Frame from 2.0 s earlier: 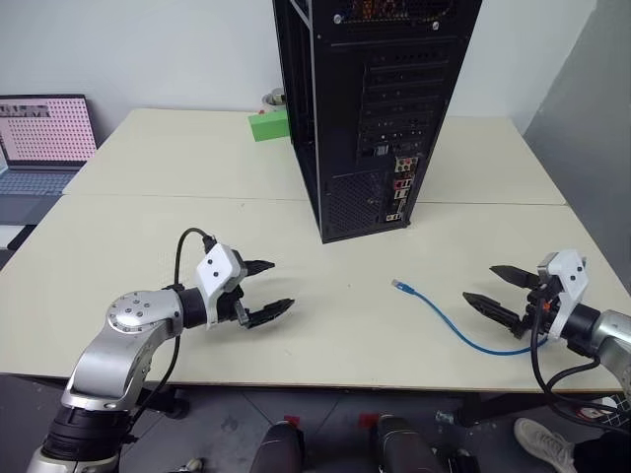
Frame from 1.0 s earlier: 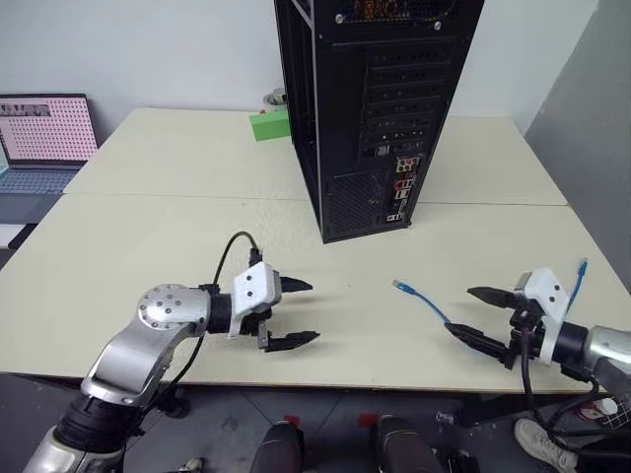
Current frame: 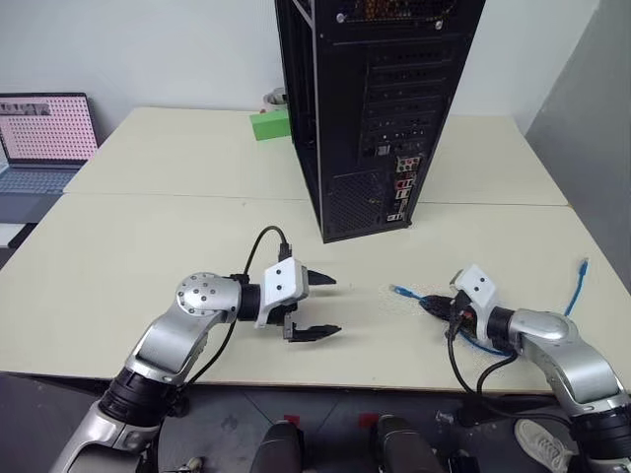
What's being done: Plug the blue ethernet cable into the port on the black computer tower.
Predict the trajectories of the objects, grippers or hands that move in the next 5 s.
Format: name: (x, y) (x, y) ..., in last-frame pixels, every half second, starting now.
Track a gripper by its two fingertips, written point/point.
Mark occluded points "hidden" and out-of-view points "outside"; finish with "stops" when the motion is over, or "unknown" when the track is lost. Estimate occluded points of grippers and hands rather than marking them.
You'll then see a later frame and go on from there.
blue ethernet cable: (498, 323) (477, 314) (467, 312) (464, 313) (467, 315) (469, 314) (468, 314) (467, 317) (471, 299) (470, 278) (472, 277)
left gripper: (337, 282)/(342, 328) (349, 275)/(355, 317) (356, 292)/(358, 315) (358, 300)/(358, 306) (368, 296)/(365, 307) (375, 290)/(370, 302) (375, 291)/(369, 304) (372, 289)/(367, 306) (349, 237)/(362, 265) (338, 224)/(362, 236) (344, 219)/(370, 233)
right gripper: (421, 298)/(419, 303) (392, 298)/(390, 304) (382, 299)/(381, 305) (382, 302)/(380, 308) (381, 298)/(373, 318) (377, 296)/(366, 320) (374, 296)/(368, 305) (374, 299)/(368, 306) (392, 237)/(388, 243) (406, 198)/(401, 204) (407, 191)/(402, 197)

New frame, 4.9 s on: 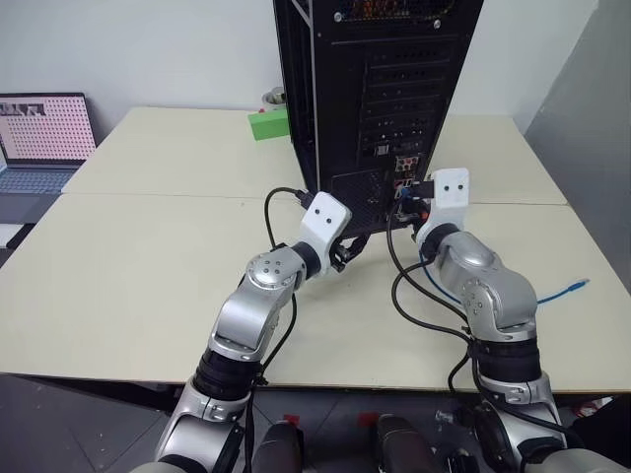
blue ethernet cable: (472, 277) (472, 276) (469, 274) (468, 273) (466, 273) (465, 272) (465, 272) (465, 271) (464, 270) (460, 266) (459, 267)
right gripper: (407, 192)/(402, 198) (407, 188)/(402, 194) (404, 188)/(399, 194) (402, 188)/(397, 194) (399, 188)/(394, 194) (397, 188)/(392, 194) (398, 188)/(393, 194) (398, 187)/(393, 193) (399, 186)/(394, 192) (396, 183)/(391, 189) (403, 183)/(391, 191)

